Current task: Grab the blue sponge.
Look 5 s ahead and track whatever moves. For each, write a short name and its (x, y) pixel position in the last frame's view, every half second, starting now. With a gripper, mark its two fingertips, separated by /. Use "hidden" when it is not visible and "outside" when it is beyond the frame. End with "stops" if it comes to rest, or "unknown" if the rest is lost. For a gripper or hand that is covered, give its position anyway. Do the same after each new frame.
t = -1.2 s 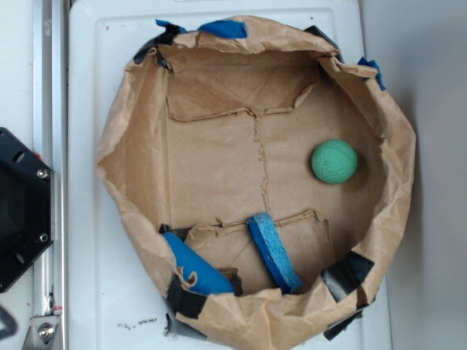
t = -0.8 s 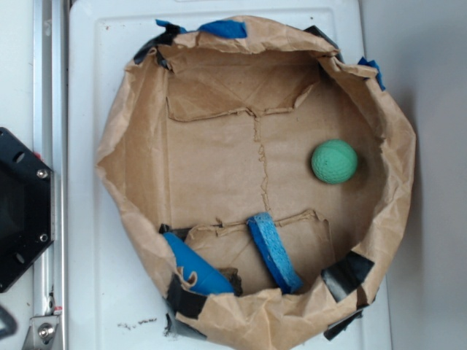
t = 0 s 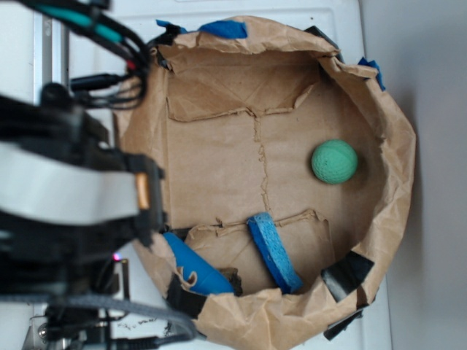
blue sponge: (274, 253) (274, 253) (274, 253) (274, 253) (274, 253) (274, 253) (275, 255) (278, 256) (282, 261) (284, 260) (285, 230)
robot's right gripper: (115, 175)/(117, 283) (193, 165)/(155, 259) (218, 158)/(167, 242) (260, 156)/(211, 234) (290, 152)/(247, 220) (288, 161)/(248, 220) (287, 191)/(242, 241) (291, 216)/(242, 260) (297, 241)/(253, 275) (287, 253)/(259, 277) (278, 208)/(252, 239)

